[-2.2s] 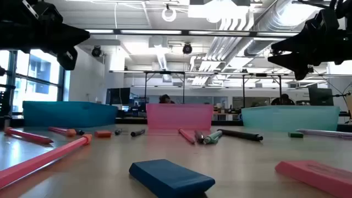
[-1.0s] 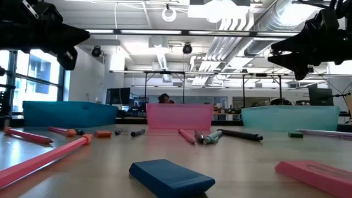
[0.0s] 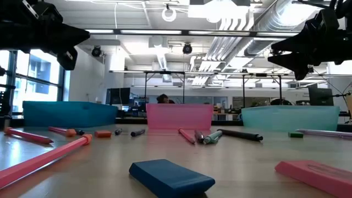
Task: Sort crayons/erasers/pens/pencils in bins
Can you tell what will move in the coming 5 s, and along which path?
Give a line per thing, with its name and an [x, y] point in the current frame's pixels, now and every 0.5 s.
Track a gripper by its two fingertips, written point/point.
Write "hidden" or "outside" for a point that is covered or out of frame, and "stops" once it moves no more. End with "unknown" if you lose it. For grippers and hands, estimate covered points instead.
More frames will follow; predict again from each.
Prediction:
robot's left gripper: [91, 36]/[91, 36] [91, 36]/[91, 36] [91, 36]/[91, 36] [91, 36]/[91, 36] [93, 38]/[93, 38] [96, 45]/[94, 37] [93, 14]/[89, 3] outside [100, 13]/[96, 4] [98, 39]/[92, 31] [89, 53]/[81, 48]

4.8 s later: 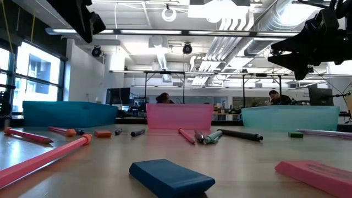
pink pencil with orange eraser cap: [62, 131] [62, 131] [62, 131] [62, 131] [59, 130] [54, 131] [36, 131] [37, 125] [49, 84] [81, 70] [83, 77]
robot's left gripper: [90, 43]/[84, 36] [87, 67]/[78, 63] [86, 87]/[70, 82] [76, 107]/[60, 105] [79, 124]/[64, 126] [74, 139]/[58, 142] [70, 141]/[65, 141] [76, 127]/[74, 127] [97, 82]/[96, 82] [114, 62]/[114, 62] [108, 72]/[108, 72]

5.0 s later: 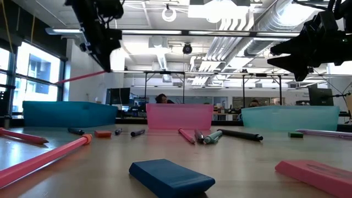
pink pencil with orange eraser cap: [83, 77] [80, 98] hidden hidden hidden hidden hidden hidden hidden hidden hidden
robot's left gripper: [108, 72]/[108, 72] [105, 95]/[105, 95] [98, 105]/[99, 105] [96, 107]/[99, 107] [108, 89]/[113, 89] [126, 65]/[130, 61] [138, 67]/[143, 64] [132, 74]/[137, 70] stops
robot's right gripper: [270, 52]/[267, 62] [270, 51]/[267, 63] [267, 50]/[267, 65] [267, 50]/[267, 63] [269, 41]/[270, 53] [279, 51]/[280, 58] [283, 71]/[279, 77] [270, 71]/[264, 79] [289, 97]/[274, 97] [307, 120]/[284, 117] [308, 136]/[284, 132]

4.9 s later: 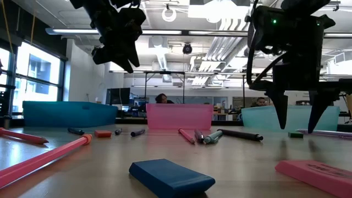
green eraser: [295, 135] [295, 135] [299, 135] [297, 126] [274, 96] [263, 79] [269, 87] [277, 102] hidden hidden hidden
robot's left gripper: [133, 72]/[138, 67] [133, 72]/[138, 67] [133, 72]/[138, 67] [130, 63]/[134, 57] [128, 51]/[132, 46] [133, 48]/[137, 42] [135, 46]/[138, 41] [135, 46]/[138, 41] [129, 47]/[131, 42] [106, 53]/[107, 47] [92, 54]/[88, 45]
robot's right gripper: [308, 134]/[284, 130] [309, 142]/[287, 138] [308, 142]/[299, 140] [303, 130]/[294, 129] [270, 96]/[267, 94] [260, 75]/[262, 74] [270, 84]/[273, 84] [276, 107]/[280, 107] [277, 120]/[281, 119] [275, 121]/[282, 120] [269, 104]/[277, 104]

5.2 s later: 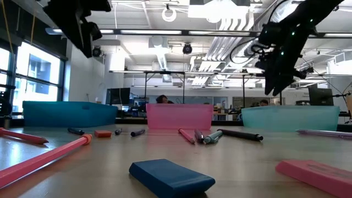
dark blue pen: [76, 131] [76, 131] [75, 131] [70, 131] [67, 131] [76, 121] [123, 77] [162, 64] [172, 83] [175, 98] [172, 106]
robot's left gripper: [91, 59]/[83, 52] [96, 89]/[84, 87] [93, 116]/[80, 116] [76, 136]/[62, 137] [74, 137]/[70, 138] [73, 129]/[73, 129] [141, 66]/[141, 66] [171, 54]/[171, 54] [174, 83]/[174, 83] [177, 94]/[177, 94] [174, 101]/[174, 101]
robot's right gripper: [266, 94]/[273, 95] [265, 81]/[271, 83] [265, 81]/[271, 83] [265, 81]/[271, 83] [265, 81]/[271, 83] [264, 81]/[270, 82] [257, 69]/[261, 72] [252, 65]/[257, 68] [251, 63]/[257, 67] [254, 64]/[260, 69] [254, 64]/[260, 69]

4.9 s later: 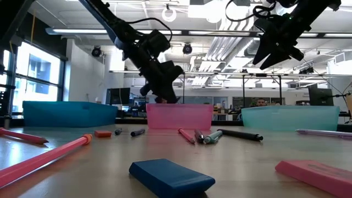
lilac pen: [325, 133] [325, 133] [325, 133] [325, 133] [325, 133] [325, 133] [325, 133] [325, 133] [324, 133] [315, 126] [303, 115]
robot's left gripper: [174, 100]/[174, 100] [171, 102]/[173, 102] [166, 90]/[171, 88] [149, 67]/[152, 65] [137, 76]/[139, 74] [138, 76]/[140, 74] [137, 76]/[139, 75] [137, 76]/[139, 75] [137, 76]/[139, 75] [128, 80]/[130, 78] [126, 74]/[127, 72]
robot's right gripper: [254, 64]/[260, 69] [256, 65]/[262, 69] [270, 69]/[276, 74] [285, 70]/[291, 75] [310, 92]/[318, 96] [317, 107]/[326, 110] [317, 124]/[325, 124] [326, 141]/[334, 140] [333, 142]/[334, 142] [316, 130]/[316, 130] [277, 103]/[278, 103]

